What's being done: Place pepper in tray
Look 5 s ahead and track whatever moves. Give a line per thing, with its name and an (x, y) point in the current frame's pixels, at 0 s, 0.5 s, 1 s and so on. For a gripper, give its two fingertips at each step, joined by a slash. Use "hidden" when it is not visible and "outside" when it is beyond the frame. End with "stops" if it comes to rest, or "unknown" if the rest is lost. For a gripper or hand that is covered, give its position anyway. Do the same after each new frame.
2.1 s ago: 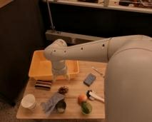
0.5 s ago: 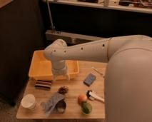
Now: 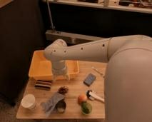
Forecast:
robot's right gripper: (54, 80)/(69, 78) (57, 82)/(72, 80) (54, 94)/(71, 90) (52, 97)/(69, 92) (54, 99)/(72, 95) (64, 105)/(82, 101) (70, 108)/(88, 105) (73, 108)/(90, 105) (75, 109)/(92, 106) (76, 105)/(94, 103) (75, 101)/(92, 100)

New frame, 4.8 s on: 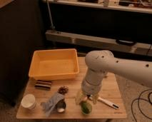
robot's right gripper: (77, 102)/(94, 101) (74, 101)/(91, 100) (74, 101)/(91, 102) (74, 104)/(92, 104) (74, 104)/(91, 105) (75, 103)/(92, 104) (76, 103)/(92, 104) (76, 102)/(92, 102) (77, 101)/(93, 101) stops

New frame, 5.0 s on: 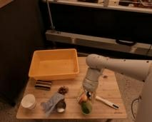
green pepper: (85, 108) (85, 108) (85, 108) (85, 108) (85, 108) (85, 108) (84, 107) (85, 106) (87, 105) (90, 98) (92, 89)
robot's right gripper: (77, 100)/(92, 102) (74, 101)/(89, 102) (72, 101)/(86, 102) (72, 102)/(86, 103) (71, 103)/(86, 104) (72, 105)/(85, 105) (78, 106)/(81, 106) (80, 106)/(81, 106) (81, 107)/(83, 107) (84, 100)/(86, 100) (86, 92)/(87, 92)

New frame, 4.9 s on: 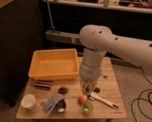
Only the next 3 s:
green pepper: (92, 89) (92, 89) (90, 90) (72, 74) (59, 61) (59, 60) (59, 63)
robot's right gripper: (86, 93)/(87, 93) (85, 92)/(87, 92) (84, 93)/(85, 93) (70, 82)/(72, 82) (54, 63)/(55, 63) (53, 62)/(58, 62) (50, 61)/(62, 65)

